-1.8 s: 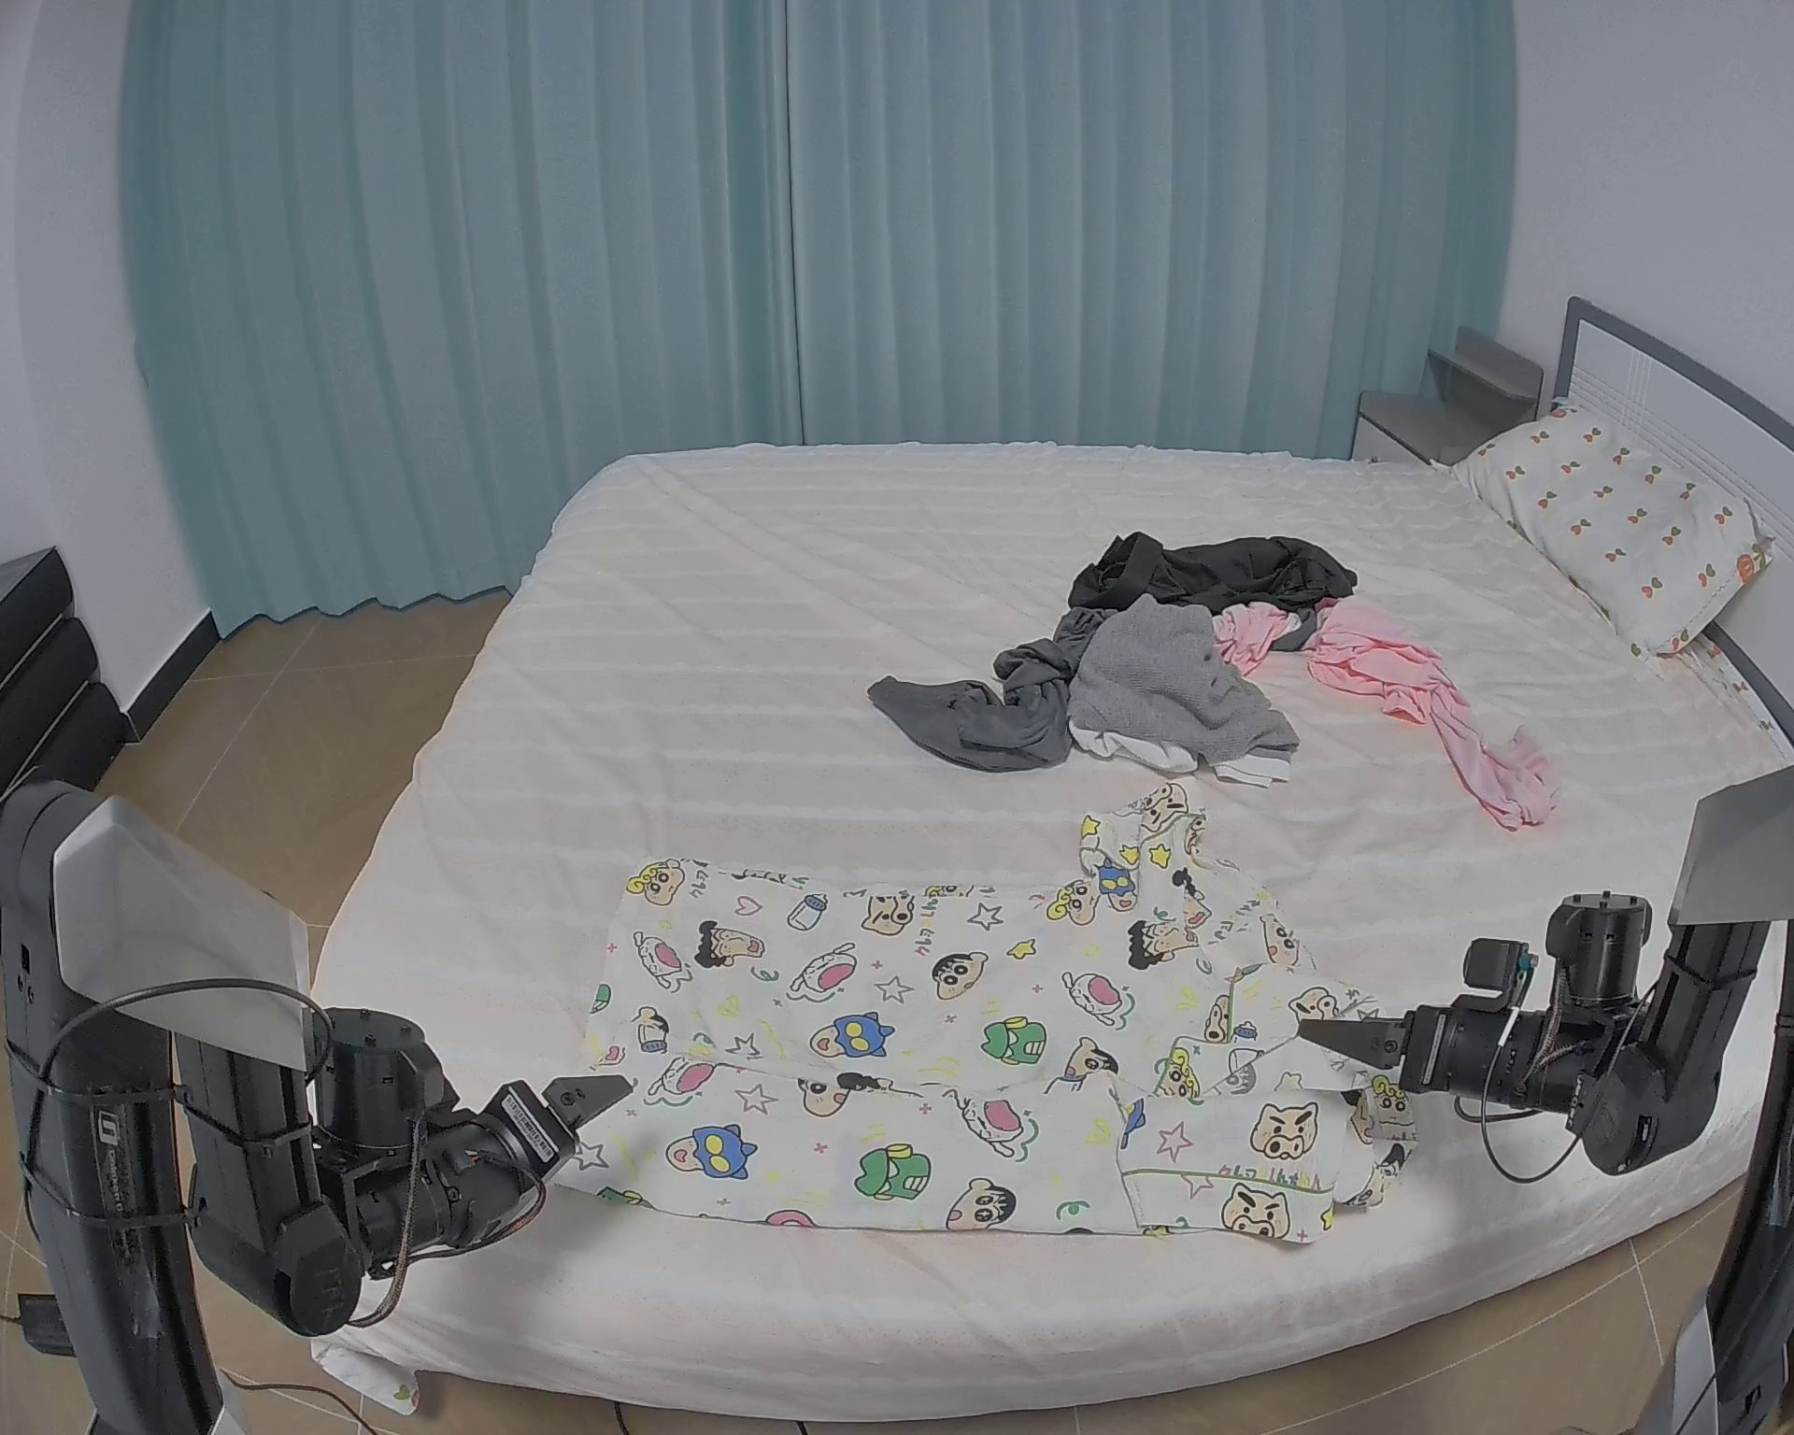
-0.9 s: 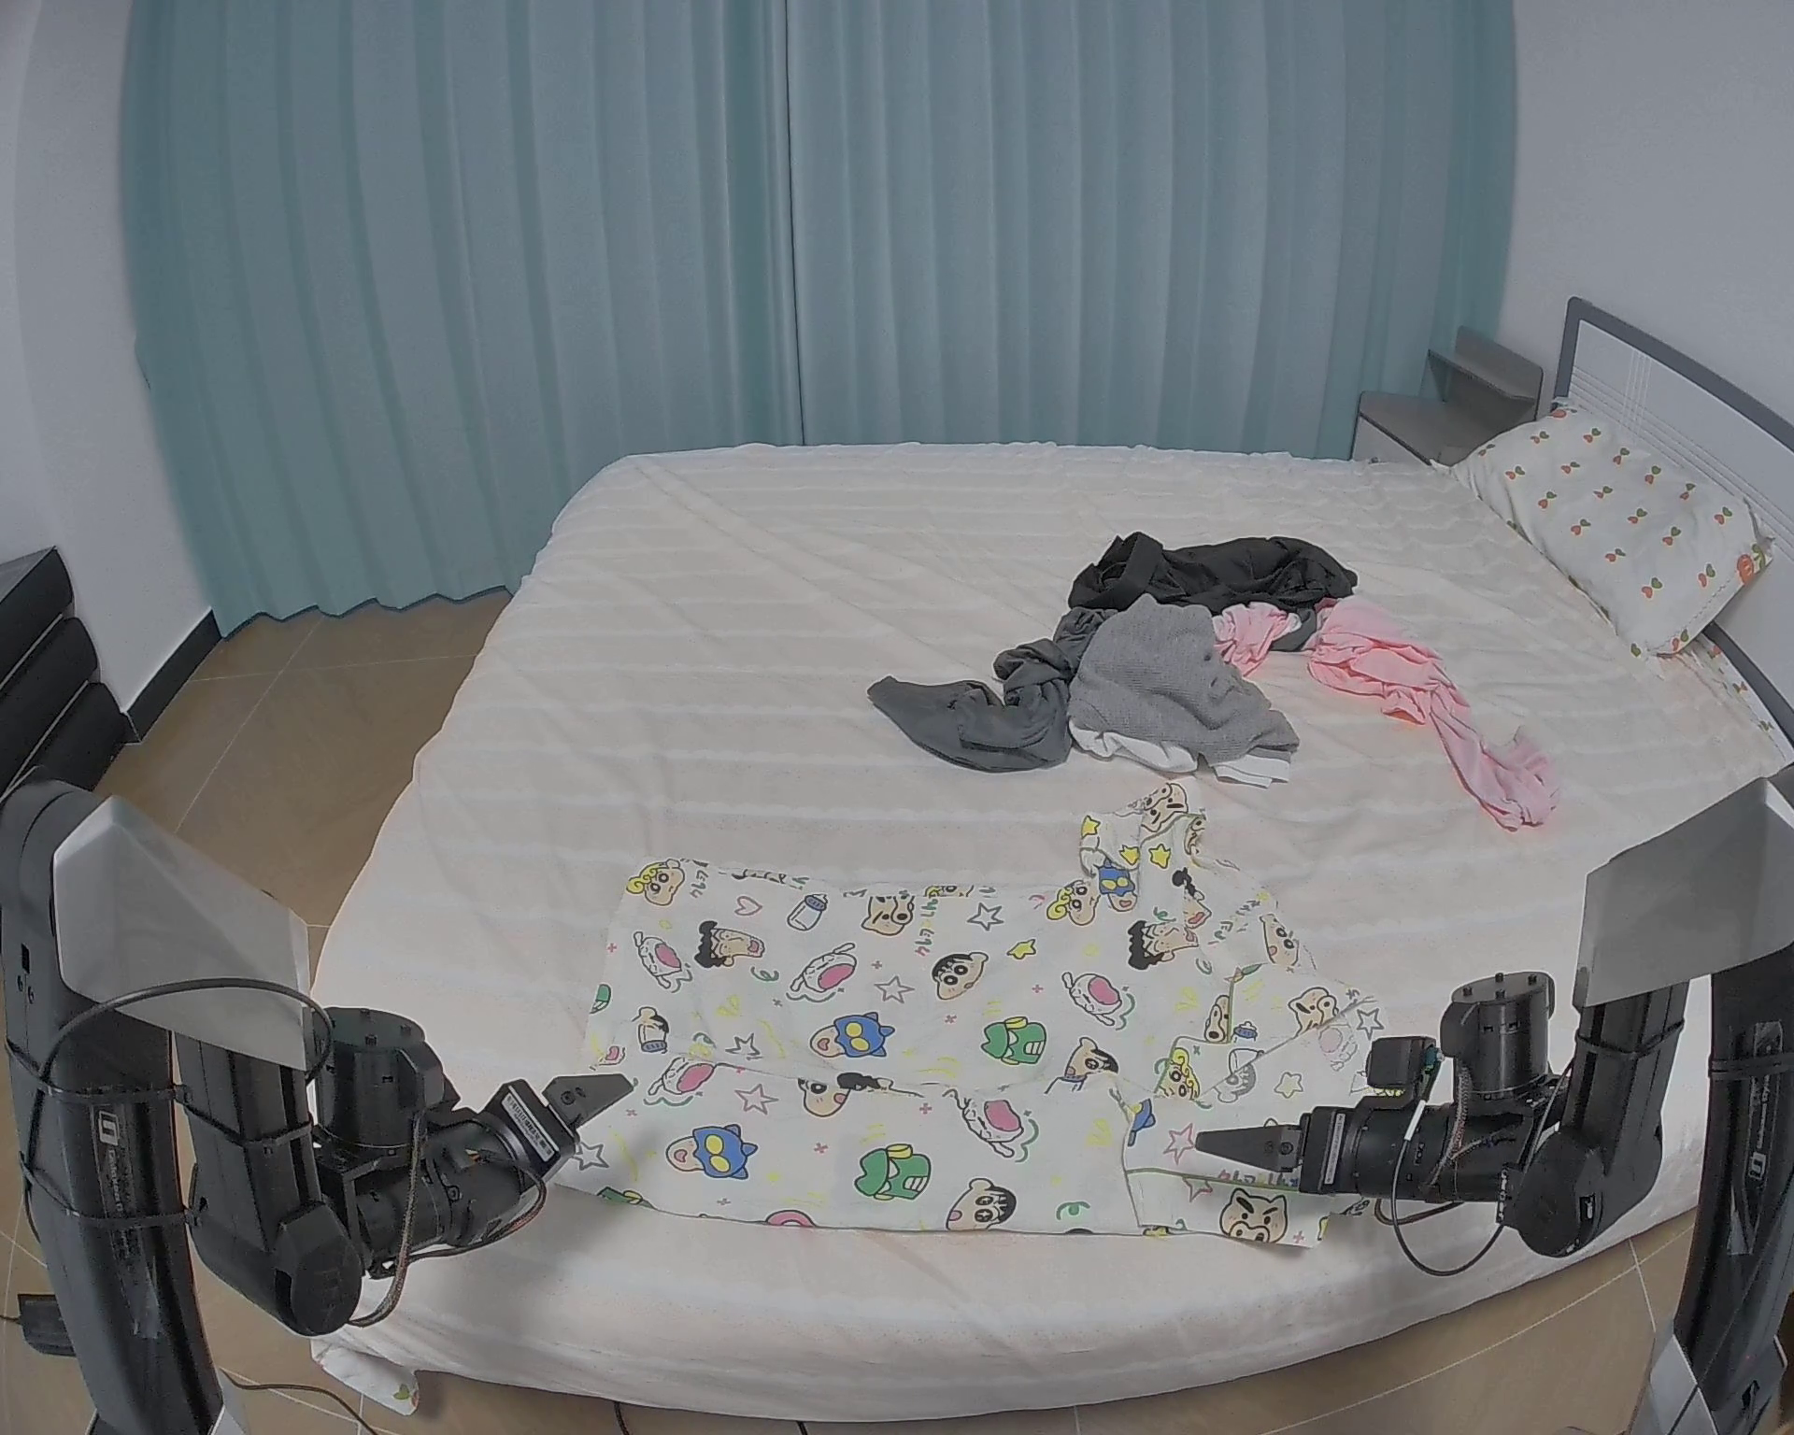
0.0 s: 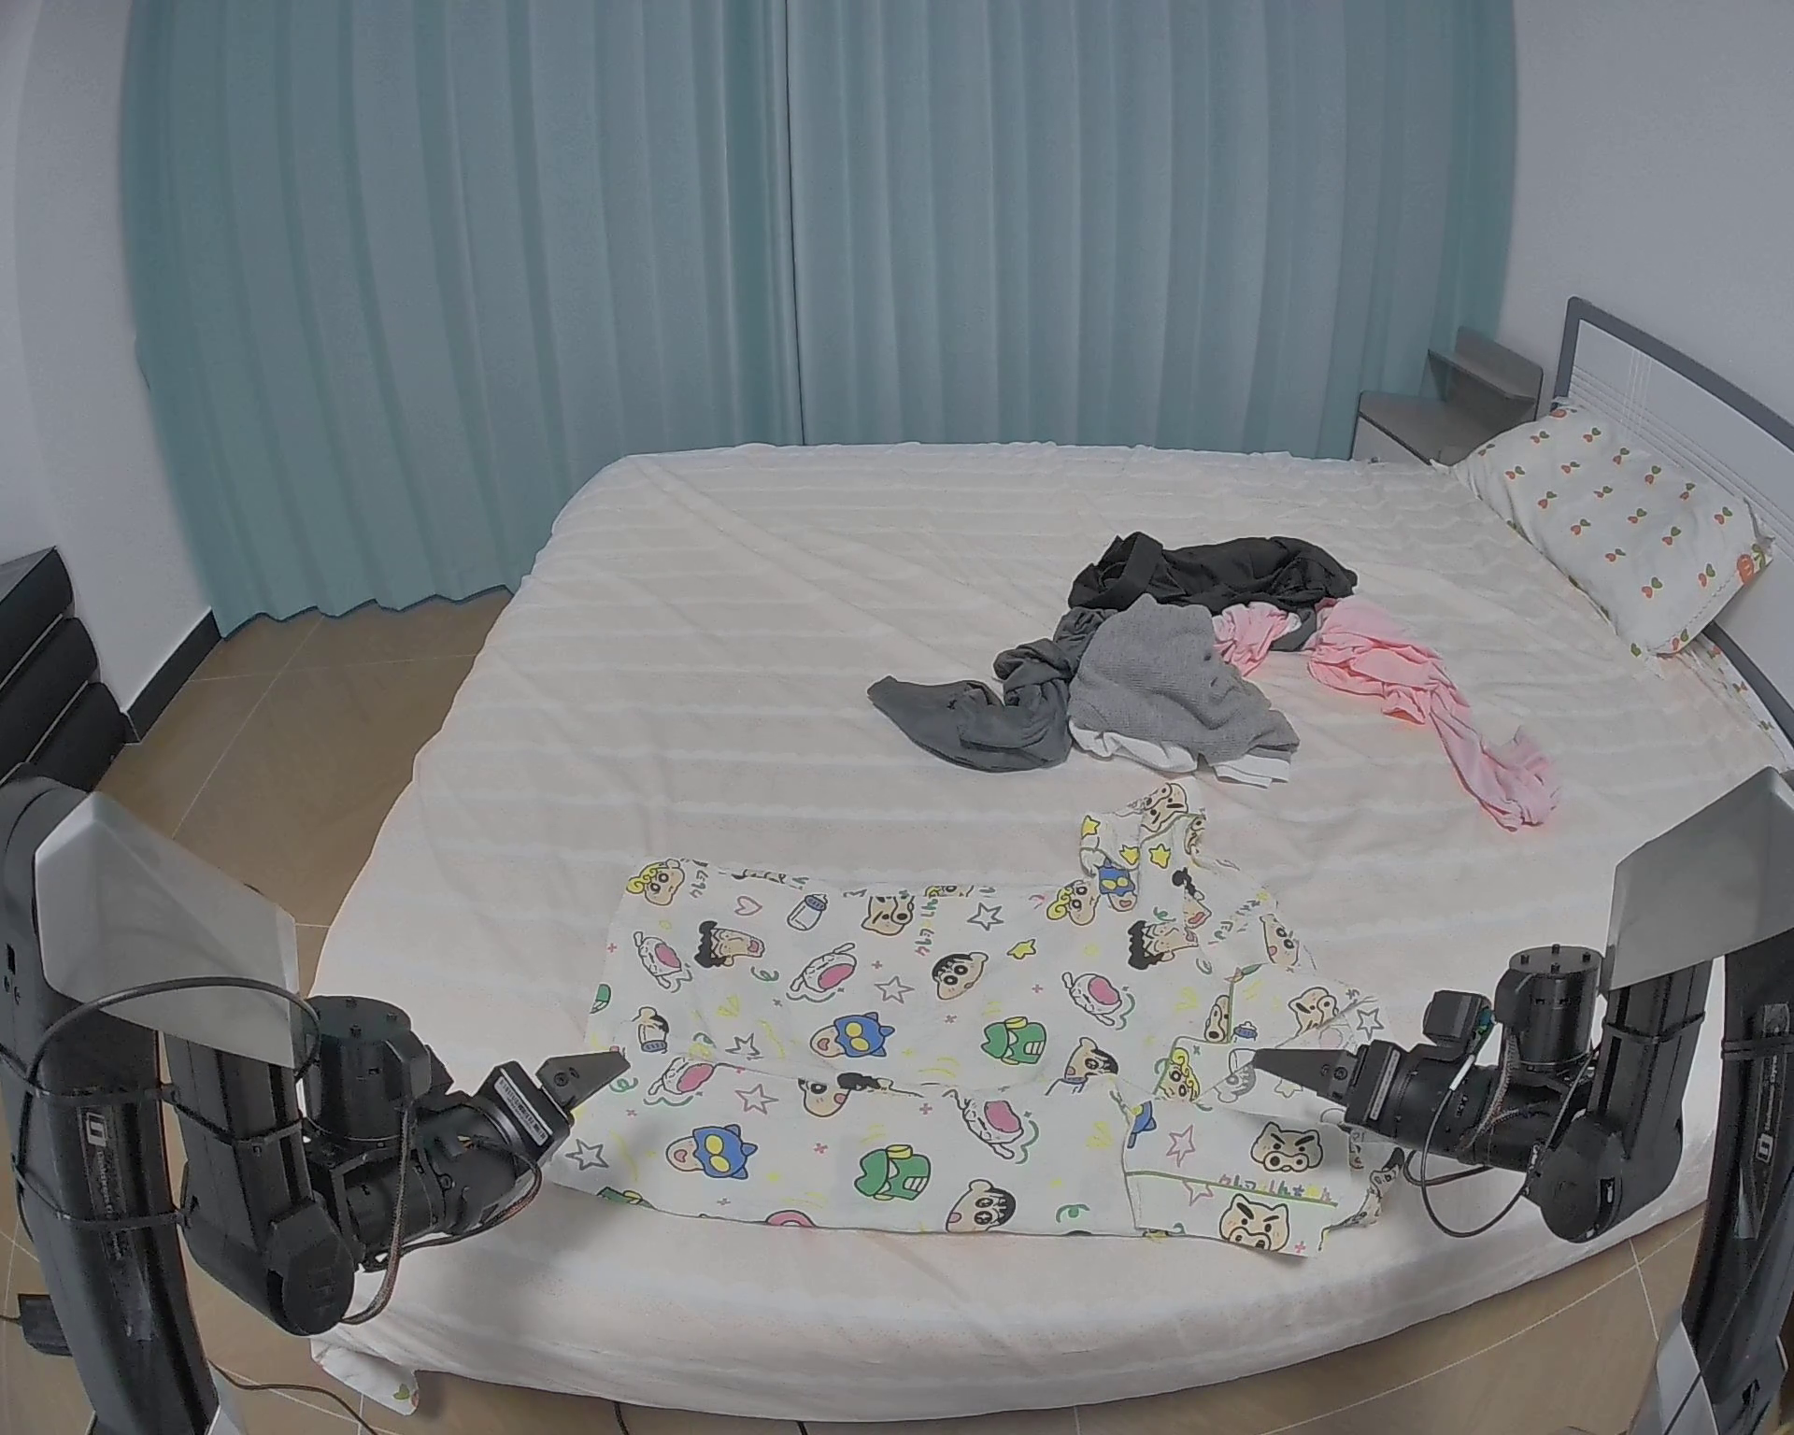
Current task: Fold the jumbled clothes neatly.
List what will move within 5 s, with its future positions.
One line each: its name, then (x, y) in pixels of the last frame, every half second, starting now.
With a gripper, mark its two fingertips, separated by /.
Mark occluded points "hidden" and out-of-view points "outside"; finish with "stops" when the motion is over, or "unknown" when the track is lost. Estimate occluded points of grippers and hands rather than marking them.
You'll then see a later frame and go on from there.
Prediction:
white cartoon-print pajama shirt: (984, 1045) (985, 1082) (986, 1119) stops
robot's left gripper: (548, 1143)/(618, 1063) (542, 1133)/(609, 1049) (546, 1139)/(630, 1085) (558, 1127)/(654, 1133) (569, 1140)/(662, 1153) (600, 1161)/(605, 1162) (579, 1191)/(584, 1191) (552, 1224)/(557, 1225) stops
robot's right gripper: (1262, 1053)/(1323, 1086) (1268, 1043)/(1329, 1076) (1265, 1046)/(1327, 1077) (1254, 1061)/(1317, 1089) (1248, 1071)/(1311, 1098) (1246, 1074)/(1310, 1102) (1245, 1076)/(1310, 1103) (1245, 1077)/(1310, 1104) (1270, 1098)/(1342, 1107) (1267, 1177)/(1337, 1177) (1299, 1178)/(1302, 1178)

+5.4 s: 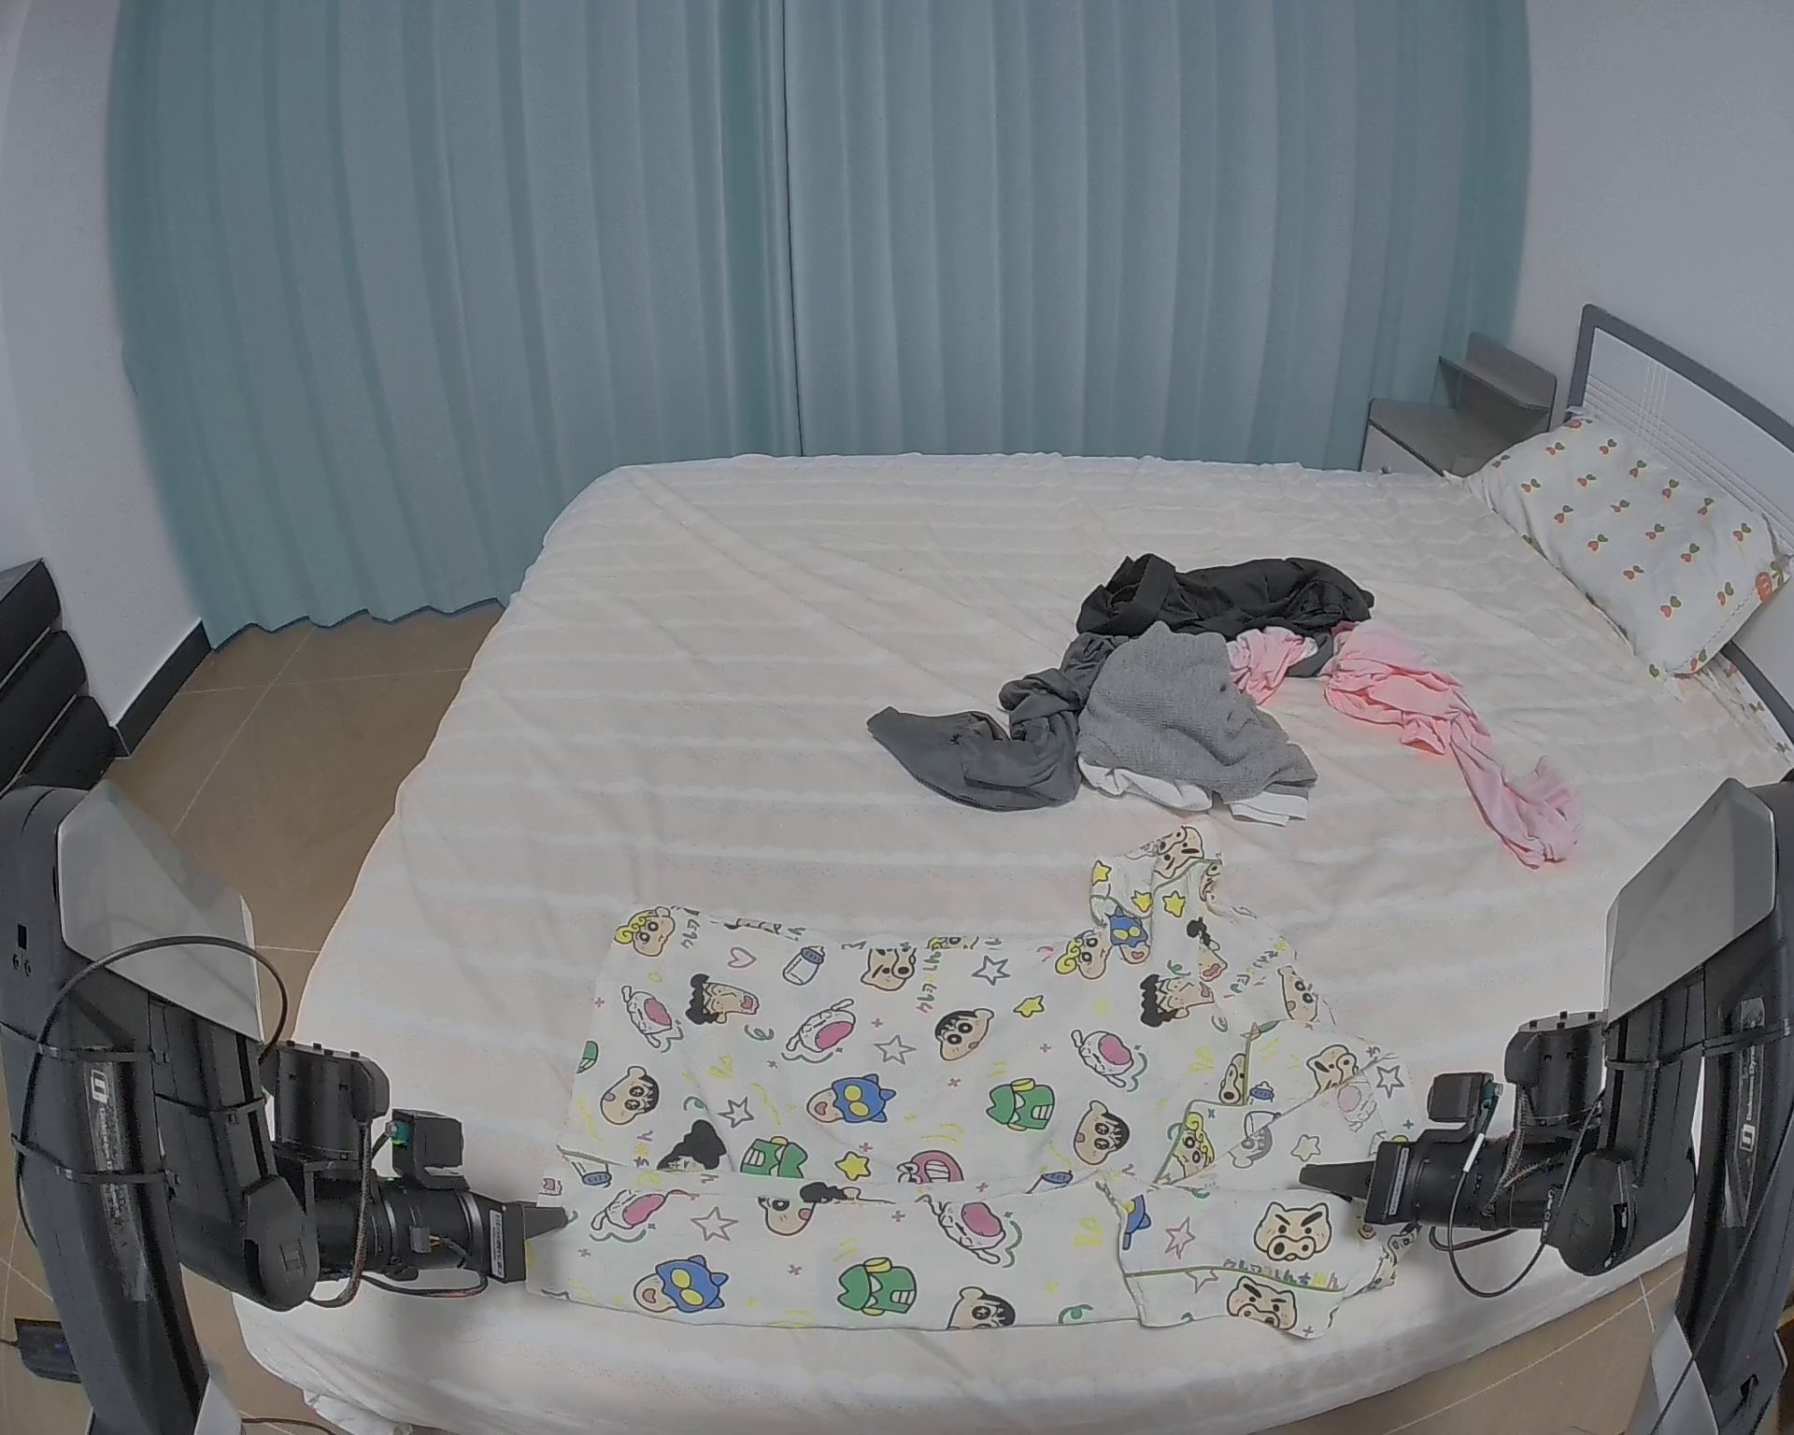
robot's left gripper: (554, 1214)/(559, 1216) (555, 1214)/(560, 1216) (555, 1215)/(560, 1217) (557, 1215)/(562, 1217) (555, 1208)/(560, 1210) (574, 1186)/(599, 1191) (533, 1122)/(628, 1113) (551, 948)/(644, 927) (590, 960)/(682, 944) (589, 990)/(681, 972) (583, 982)/(676, 962)
robot's right gripper: (1303, 1174)/(1308, 1174) (1277, 1171)/(1342, 1172) (1280, 1217)/(1327, 1205) (1318, 1179)/(1320, 1179) (1319, 1130)/(1322, 1130) (1308, 1138)/(1311, 1138) (1286, 1136)/(1345, 1125) (1290, 1130)/(1348, 1122) (1277, 1144)/(1336, 1135) stops

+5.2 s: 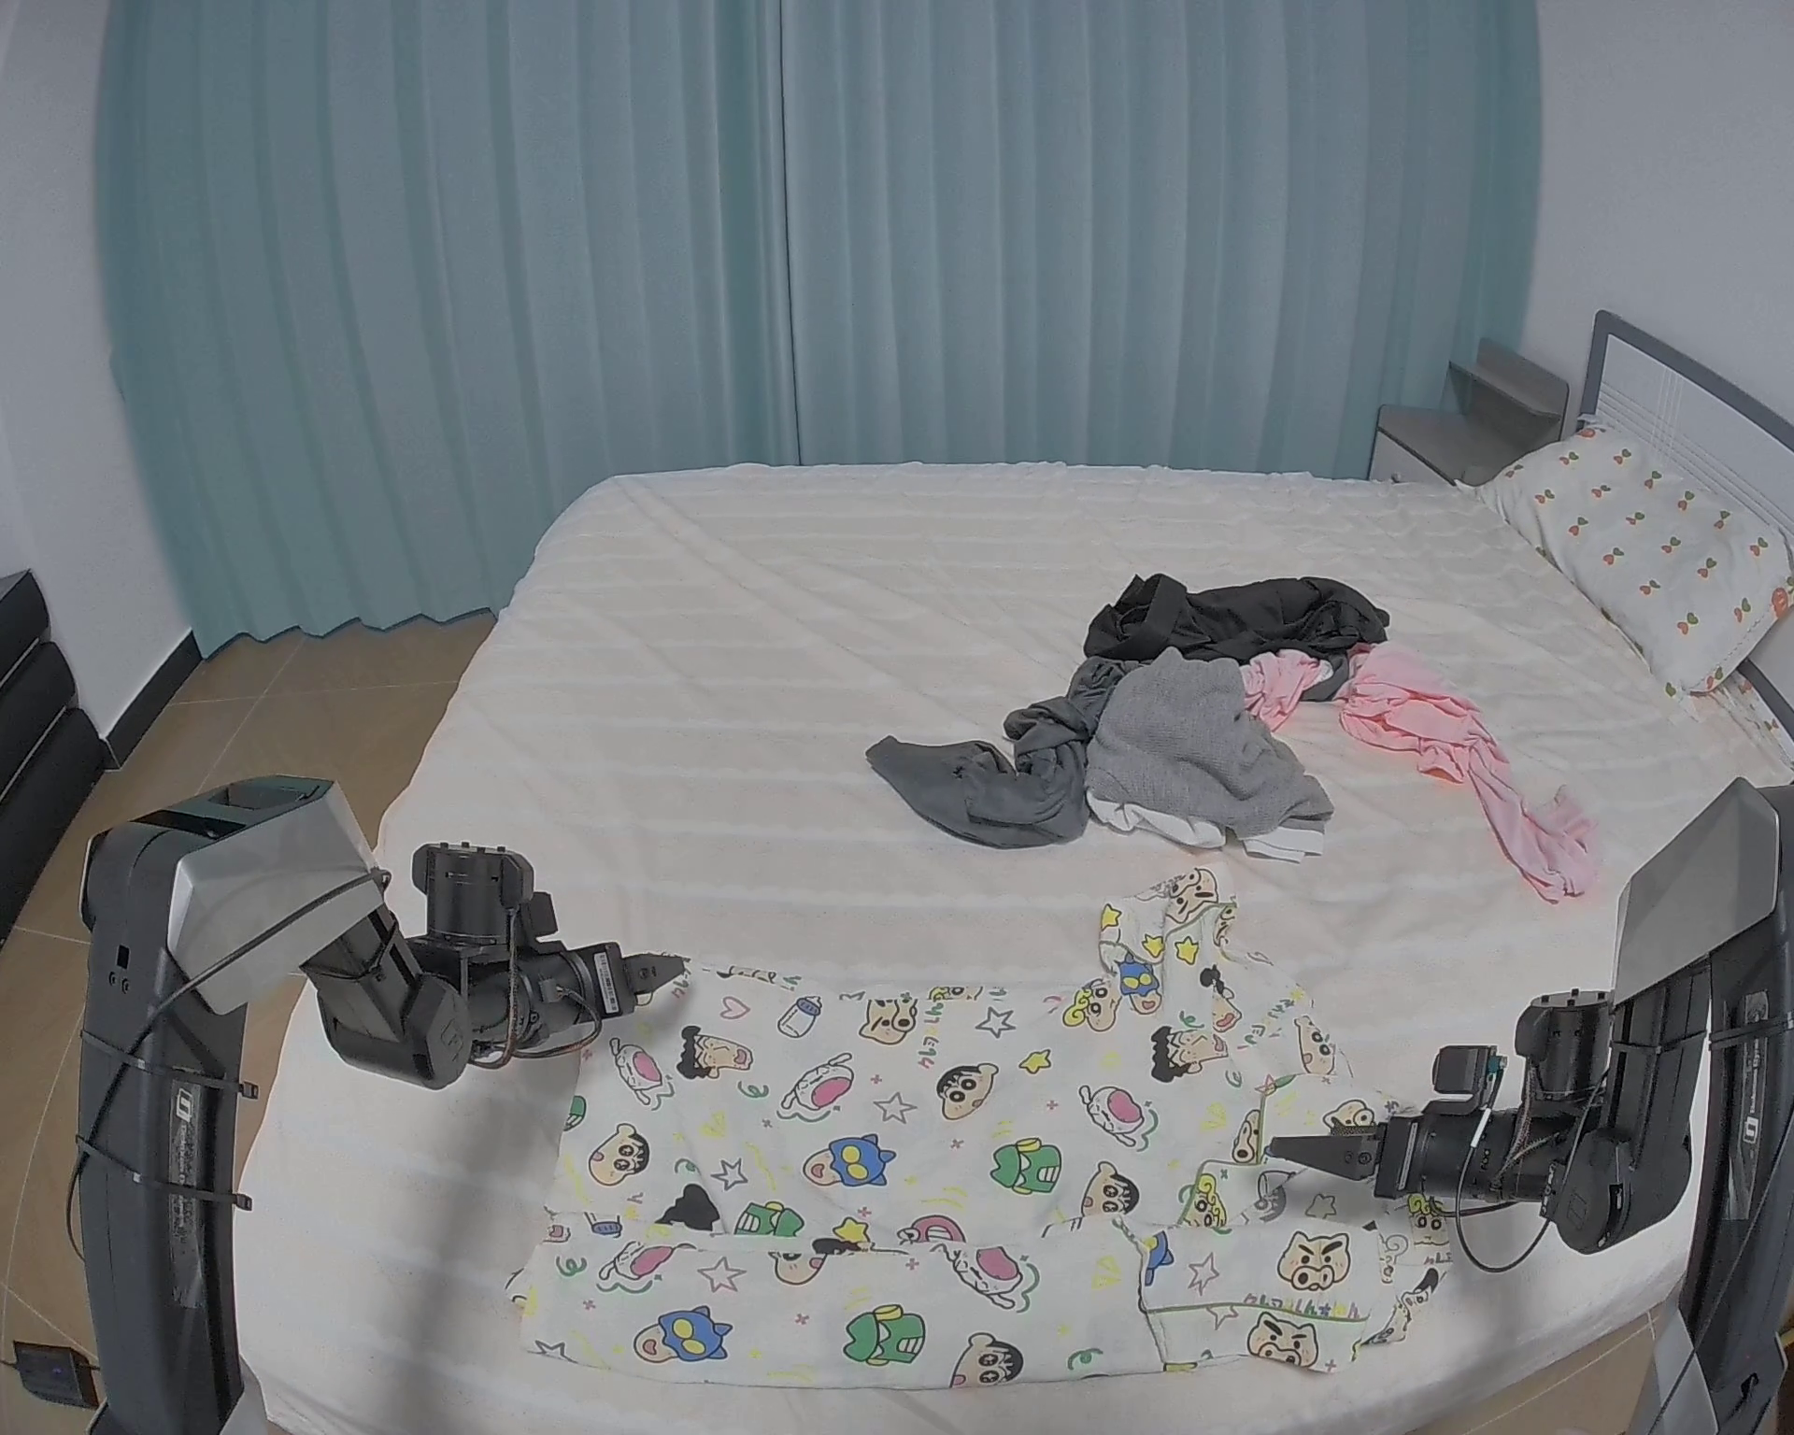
robot's left gripper: (583, 988)/(676, 972) (587, 1020)/(680, 1011) (640, 1025)/(649, 1024) (628, 999)/(632, 998) (611, 998)/(615, 997) (604, 994)/(608, 994) (597, 993)/(601, 992) (585, 990)/(589, 989) (575, 976)/(578, 976) (559, 978)/(562, 977) (560, 981)/(563, 980)
robot's right gripper: (1276, 1143)/(1335, 1135) (1275, 1142)/(1334, 1133) (1280, 1122)/(1340, 1114) (1280, 979)/(1351, 993) (1213, 988)/(1290, 1004) (1226, 994)/(1275, 1005) (1249, 990)/(1252, 990) (1267, 974)/(1270, 975) (1292, 963)/(1294, 964) (1294, 976)/(1297, 977) (1246, 975)/(1291, 992)

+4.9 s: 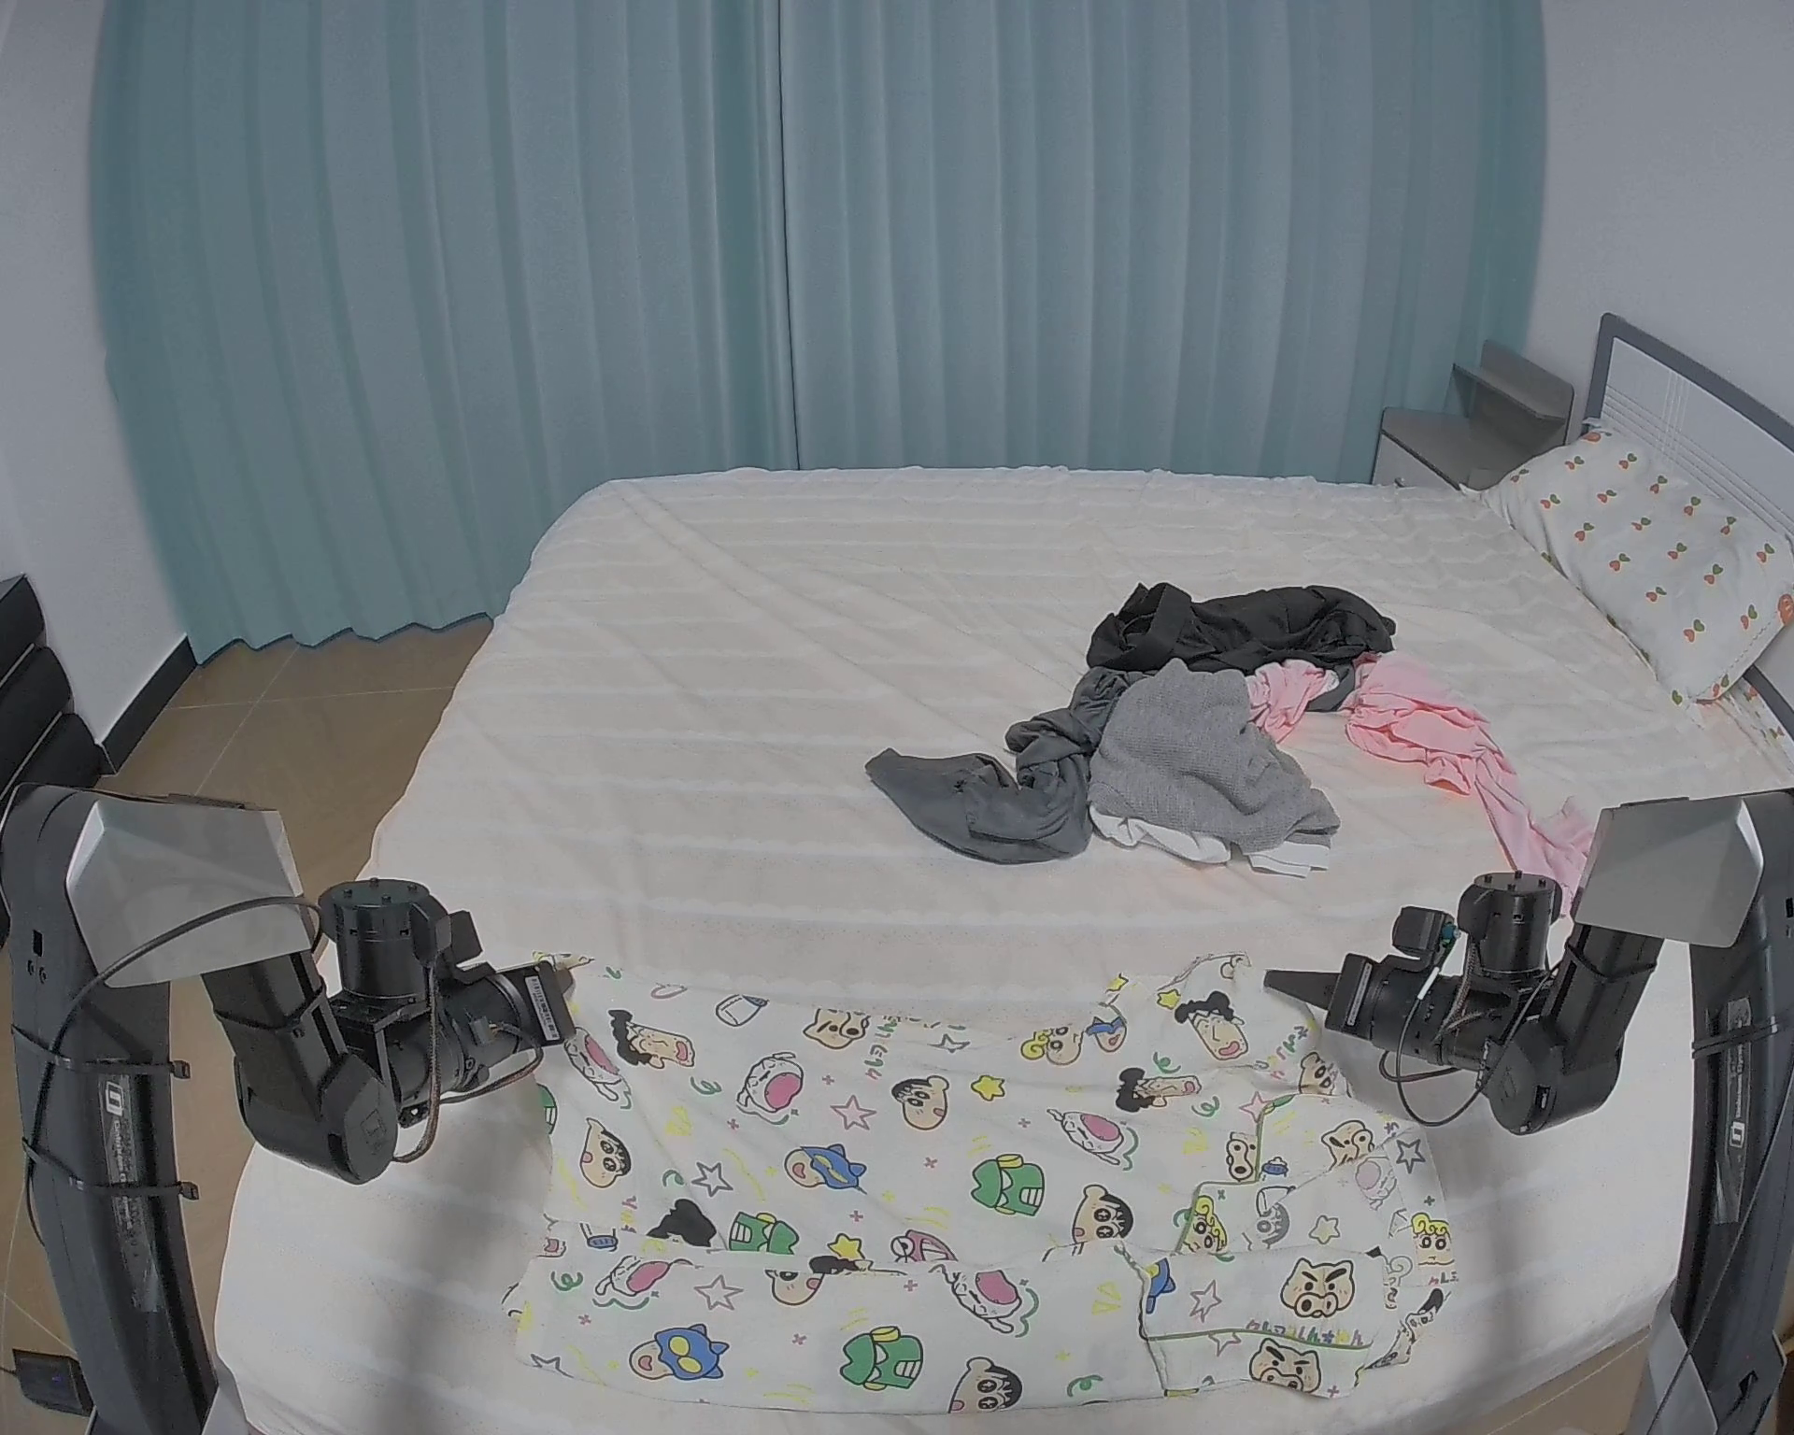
robot's left gripper: (559, 979)/(563, 978) (561, 987)/(565, 986) (562, 989)/(566, 989) (563, 989)/(567, 988) (566, 988)/(570, 988) (588, 993)/(592, 992) (576, 1007)/(670, 992) (581, 995)/(676, 989) (576, 989)/(668, 942) (566, 1010)/(667, 964) (598, 997)/(672, 951)
robot's right gripper: (1264, 975)/(1286, 983) (1246, 996)/(1305, 1011) (1257, 1009)/(1313, 995) (1239, 1065)/(1298, 1032) (1259, 1055)/(1264, 1051) (1279, 1046)/(1282, 1045) stops

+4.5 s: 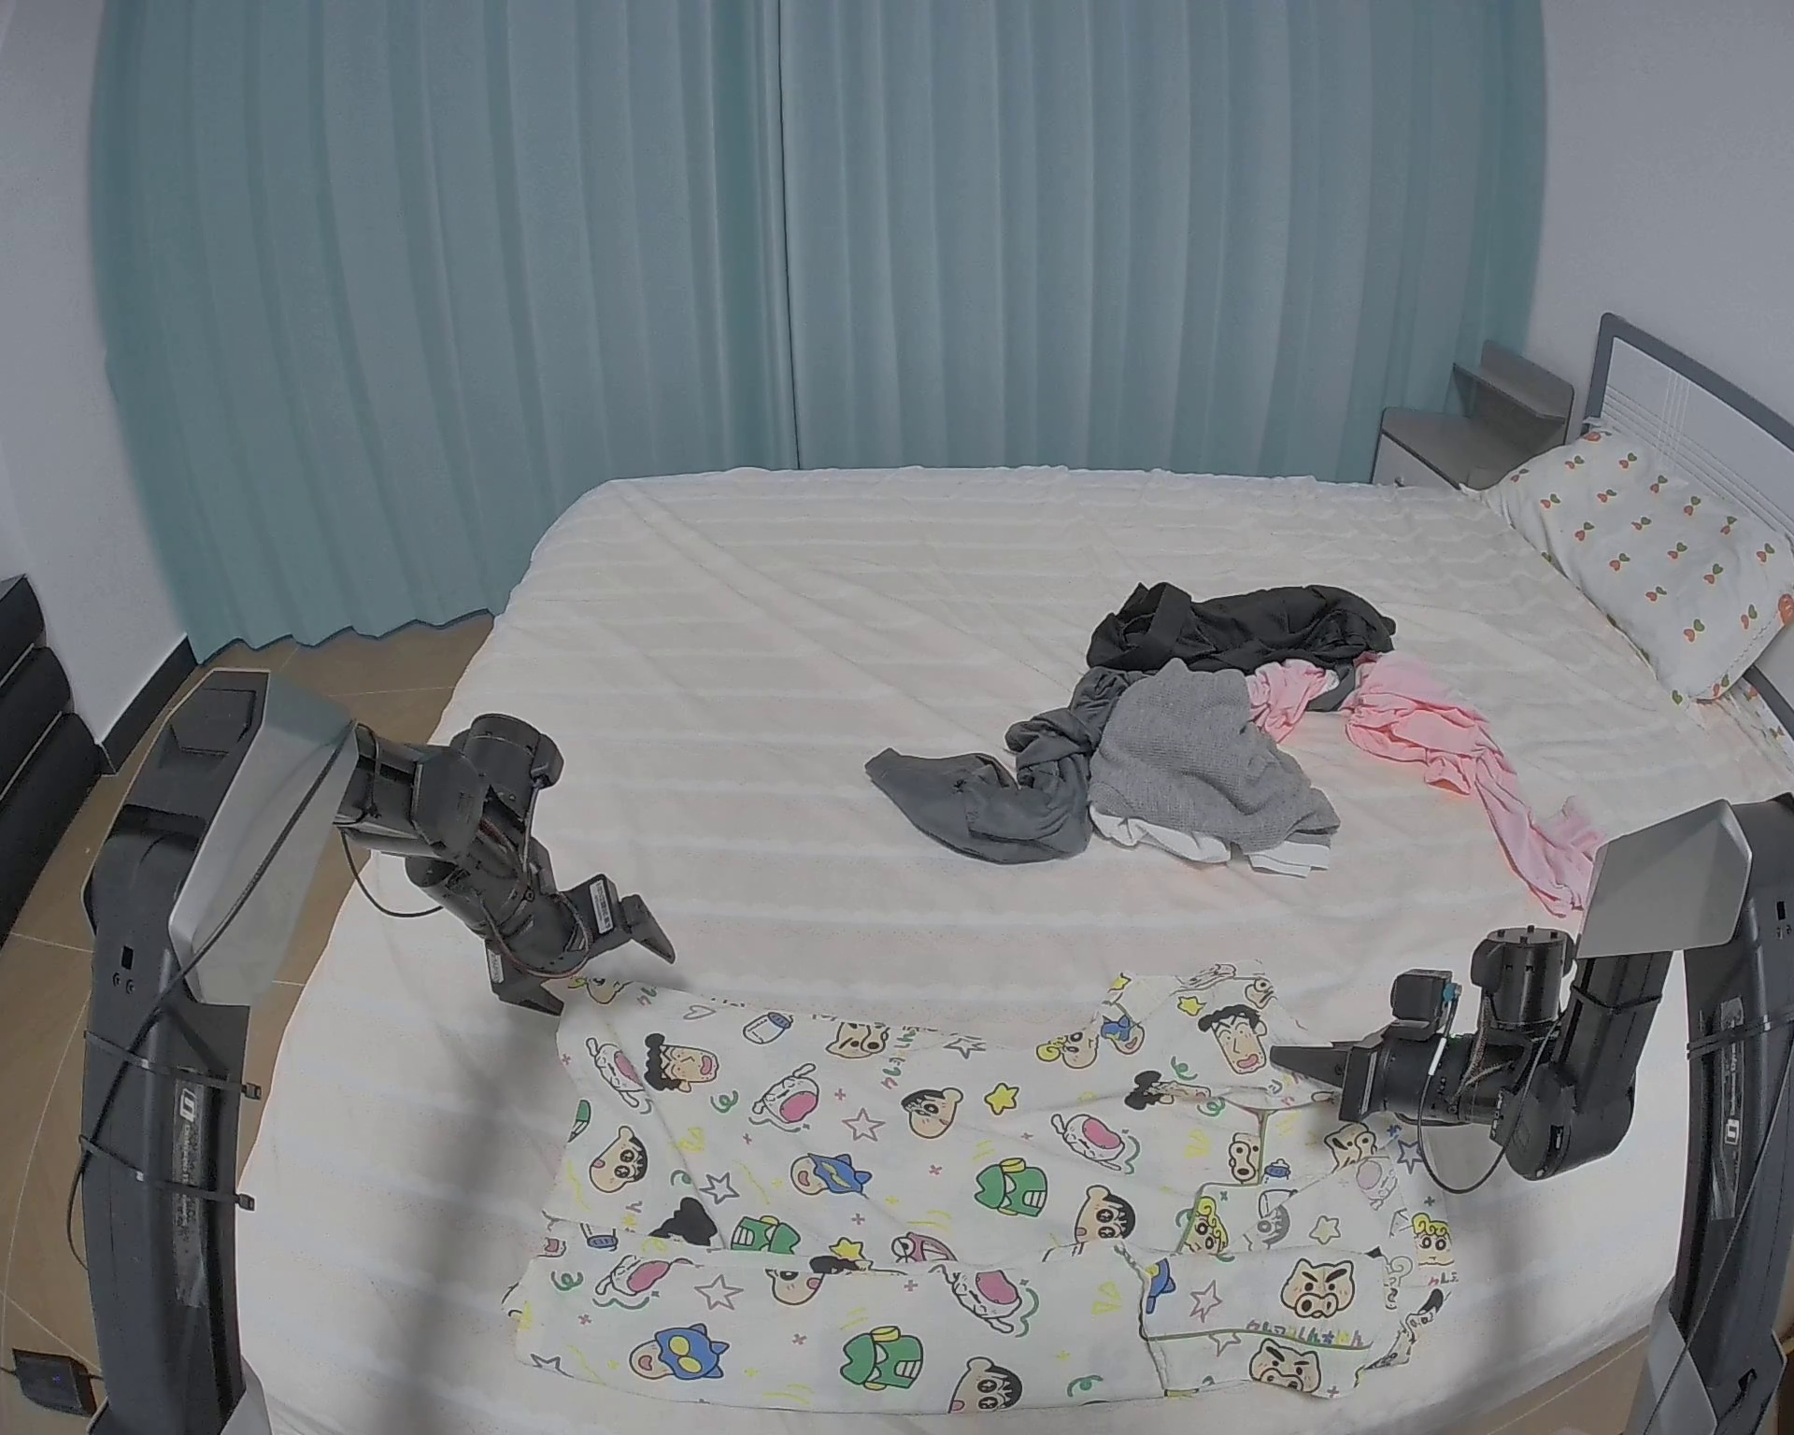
robot's left gripper: (566, 1010)/(667, 964) (598, 997)/(672, 951) (618, 980)/(623, 977) (597, 949)/(601, 945) (593, 934)/(597, 930) (575, 976)/(649, 910) (609, 996)/(695, 928) (661, 984)/(672, 976) (643, 973)/(647, 970) (636, 927)/(639, 923) (614, 931)/(617, 928)
robot's right gripper: (1275, 1050)/(1278, 1049) (1274, 1050)/(1277, 1049) (1278, 1048)/(1281, 1047) (1300, 1008)/(1303, 1008) (1306, 1009)/(1309, 1009) (1299, 1023)/(1302, 1022) (1297, 1029)/(1299, 1028) (1295, 1034)/(1298, 1033) (1300, 1026)/(1304, 1025) (1310, 1009)/(1313, 1009) (1323, 1007)/(1326, 1006)

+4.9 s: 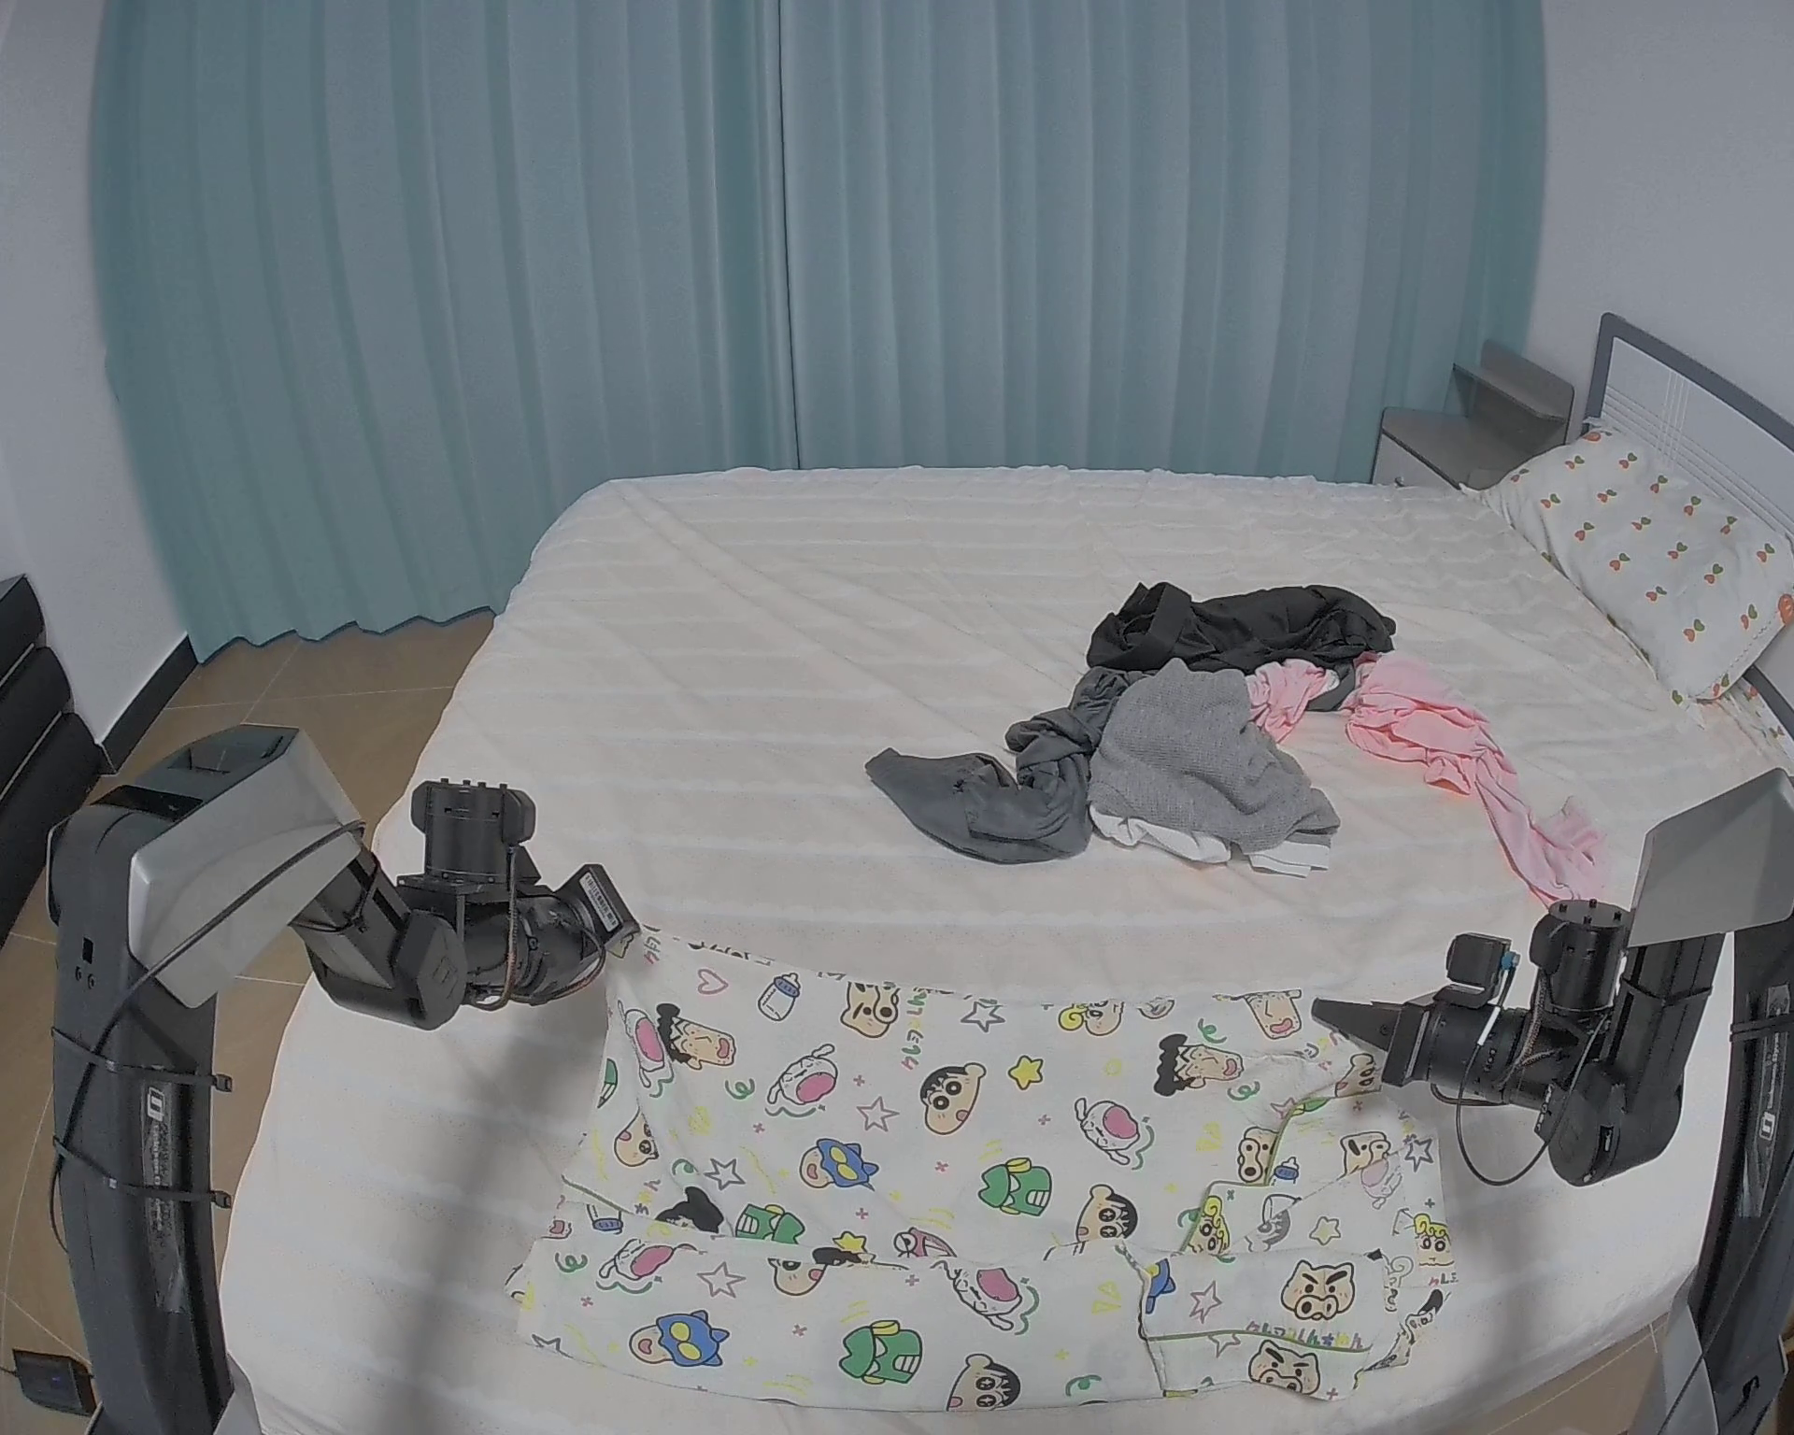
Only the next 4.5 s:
white cartoon-print pajama shirt: (987, 1186) (982, 1212) (978, 1239) (980, 1248) stops
robot's left gripper: (623, 931)/(626, 928) (583, 958)/(587, 955) (578, 1037)/(582, 1034) (572, 1098)/(589, 1092) (526, 1146)/(606, 1108) (504, 1112)/(525, 1006) (467, 1076)/(477, 963) (465, 1090)/(479, 981) stops
robot's right gripper: (1320, 1004)/(1324, 1004) (1328, 1049)/(1331, 1047) (1344, 1130)/(1346, 1127) (1333, 1213)/(1336, 1210) (1336, 1230)/(1386, 1195) (1376, 1134)/(1423, 1114) (1287, 1145)/(1326, 1151) (1223, 1196)/(1293, 1203) (1266, 1183)/(1336, 1192) (1275, 1096)/(1350, 1104)

